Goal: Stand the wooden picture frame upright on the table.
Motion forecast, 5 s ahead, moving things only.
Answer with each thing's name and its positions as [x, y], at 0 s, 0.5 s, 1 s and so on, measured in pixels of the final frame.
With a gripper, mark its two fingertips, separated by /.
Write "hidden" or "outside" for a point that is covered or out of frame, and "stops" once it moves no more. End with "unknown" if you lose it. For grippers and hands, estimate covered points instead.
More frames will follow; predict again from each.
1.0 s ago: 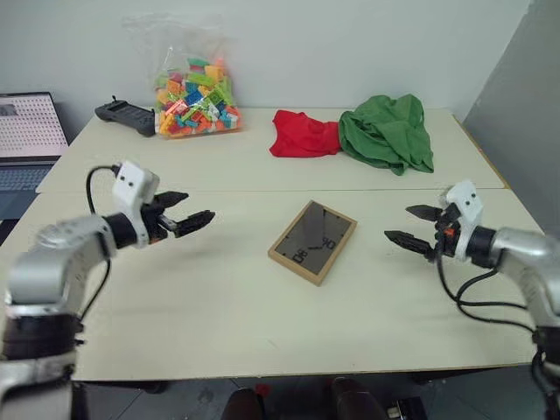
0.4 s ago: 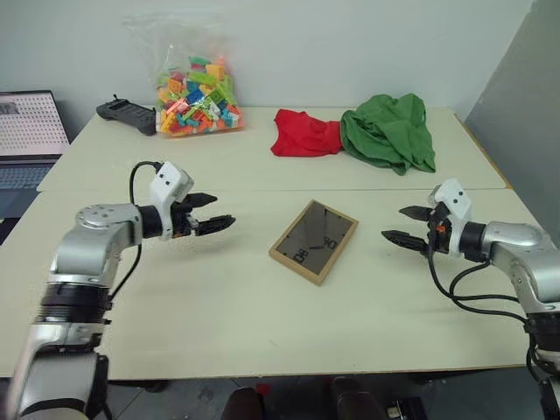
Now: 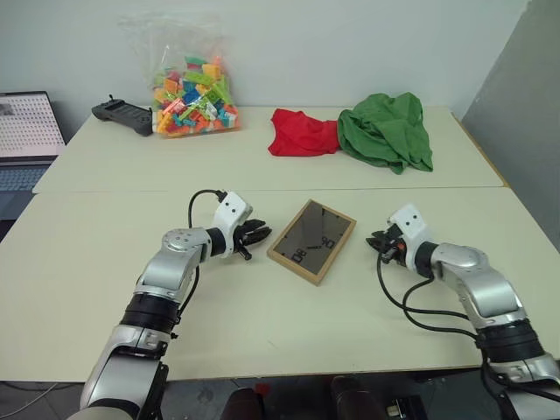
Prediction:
wooden picture frame: [312, 242] [311, 243] [309, 263] [306, 269] [305, 272] [296, 280] [300, 271] [278, 212] [281, 211] [288, 223] [291, 232]
left gripper: [272, 230]/[266, 222] [282, 253]/[280, 250] [276, 292]/[272, 288] [274, 302]/[269, 301] [299, 288]/[293, 295] [308, 292]/[299, 299] [303, 292]/[297, 298] [272, 238]/[267, 243] [273, 236]/[268, 241] [278, 249]/[273, 253] [280, 256]/[274, 260]
right gripper: [366, 240]/[371, 234] [340, 233]/[342, 229] [342, 244]/[345, 242] [344, 250]/[347, 248] [327, 252]/[331, 250] [319, 259]/[322, 257] [326, 250]/[330, 247] [327, 190]/[334, 177] [285, 199]/[298, 172] [282, 230]/[296, 196] [310, 240]/[315, 203]

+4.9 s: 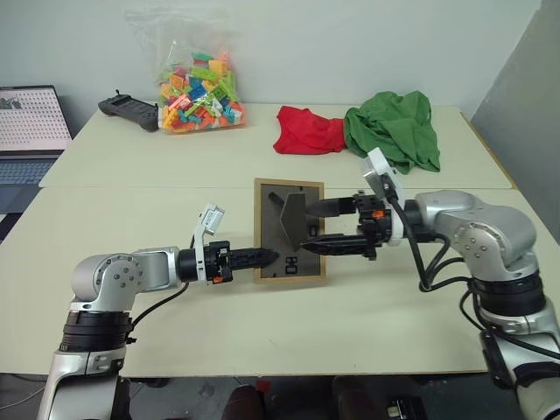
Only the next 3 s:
wooden picture frame: [290, 230] [295, 236] [301, 248] [301, 250] [304, 192] [308, 186] [312, 189]
left gripper: [279, 255]/[274, 259] [281, 259]/[275, 262] [285, 271]/[278, 273] [287, 265]/[280, 268] [259, 230]/[239, 224] [270, 252]/[241, 234] [259, 241]/[232, 222]
right gripper: [300, 245]/[304, 209] [337, 225]/[344, 187] [331, 228]/[320, 198] [324, 226]/[314, 211] [315, 214]/[321, 201] [309, 218]/[318, 211] [330, 234]/[343, 218]

